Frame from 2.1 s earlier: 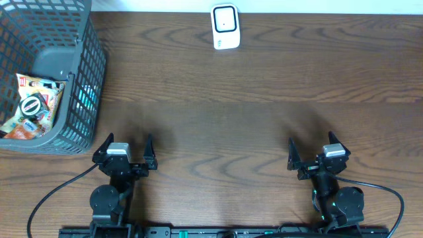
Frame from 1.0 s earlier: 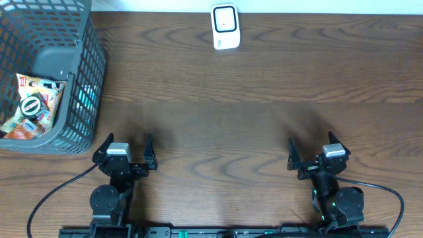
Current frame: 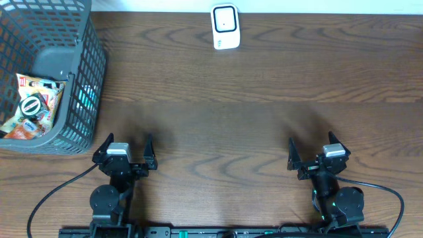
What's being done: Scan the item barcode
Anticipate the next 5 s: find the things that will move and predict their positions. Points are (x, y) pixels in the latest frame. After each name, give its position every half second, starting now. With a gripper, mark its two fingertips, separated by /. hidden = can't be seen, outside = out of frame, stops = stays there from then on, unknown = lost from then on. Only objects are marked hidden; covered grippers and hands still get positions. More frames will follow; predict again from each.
robot's left gripper: (113, 135)/(148, 136) (113, 135)/(148, 136) (113, 135)/(148, 136) (113, 135)/(148, 136) (113, 135)/(148, 136) (113, 135)/(148, 136) (121, 133)/(155, 136) (134, 128)/(165, 157) (52, 23)/(111, 28) outside/(33, 13) (8, 51)/(44, 39)

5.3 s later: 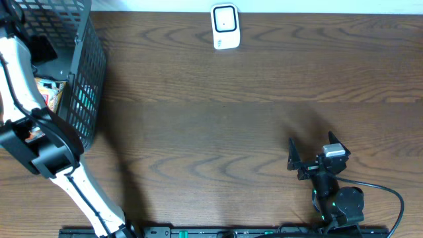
yellow and white wipes packet: (36, 106) (36, 106) (36, 106) (41, 90) (50, 65) (60, 39) (147, 64) (211, 92) (211, 92) (211, 92) (216, 95)
small orange packet: (22, 131) hidden hidden hidden hidden hidden (28, 140) stops
robot's left gripper: (12, 70)/(45, 58) (26, 89)/(55, 76) (46, 96)/(49, 95) (42, 77)/(43, 77) outside outside (169, 37)/(170, 36) (210, 75)/(216, 74) (162, 68)/(191, 66) (160, 78)/(189, 75) (176, 94)/(199, 92)

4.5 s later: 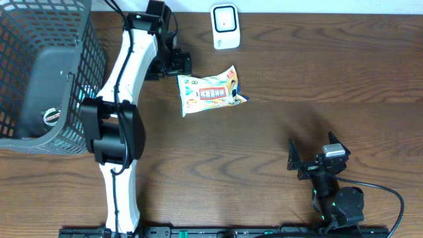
yellow and white wipes packet: (211, 92) (216, 95) (221, 97) (225, 97) (237, 98) (214, 93) (211, 97) (210, 99) (209, 101) (200, 98) (173, 84)
robot's left gripper: (160, 78)/(189, 75) (176, 94)/(199, 92) (189, 103)/(202, 101) (193, 111)/(214, 110) (212, 118)/(212, 118) (184, 84)/(185, 84) (173, 84)/(187, 82) (197, 113)/(219, 96) (203, 117)/(221, 97) (207, 106)/(208, 106) (156, 87)/(157, 87)

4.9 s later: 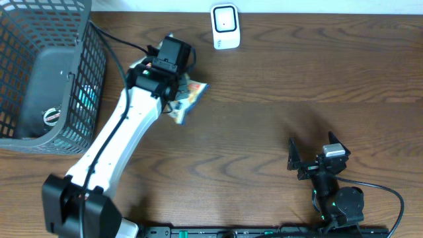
yellow and white wipes packet: (169, 79) (189, 101) (205, 119) (205, 118) (204, 116) (209, 115) (240, 111) (238, 99) (227, 100) (222, 100) (217, 99)
robot's left gripper: (164, 88)/(165, 88) (180, 101)/(182, 101) (189, 104)/(213, 114) (199, 103)/(228, 113) (195, 107)/(221, 113) (206, 113)/(207, 113) (251, 84)/(252, 84) (239, 92)/(240, 92) (192, 97)/(215, 89) (212, 83)/(213, 83) (211, 108)/(212, 109)

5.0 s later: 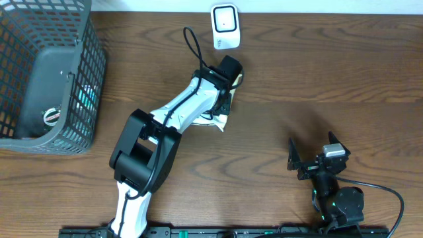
yellow and white wipes packet: (217, 99) (224, 110) (226, 111) (226, 108) (226, 107) (225, 104) (226, 101) stops
robot's left gripper: (211, 108)/(212, 109) (228, 111)/(229, 111) (218, 101)/(220, 102) (223, 90)/(225, 91) (216, 102)/(218, 102) (226, 143)/(228, 143) (217, 135)/(219, 136) (226, 118)/(228, 118) (229, 96)/(233, 97) (216, 109)/(229, 114) (218, 68)/(238, 72)

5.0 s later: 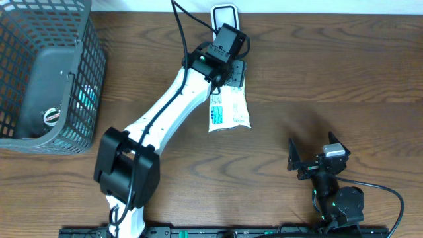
small orange packet: (28, 140) (28, 140) (28, 140) (28, 140) hidden hidden hidden hidden hidden hidden (65, 27)
robot's left gripper: (218, 68)/(238, 72) (221, 85)/(239, 89) (222, 75)/(240, 80) (107, 4)/outside outside/(13, 46) (16, 123)/(31, 96) (23, 142)/(37, 115) (25, 150)/(38, 124) (39, 147)/(42, 142) (20, 119)/(21, 116) (17, 40)/(18, 37)

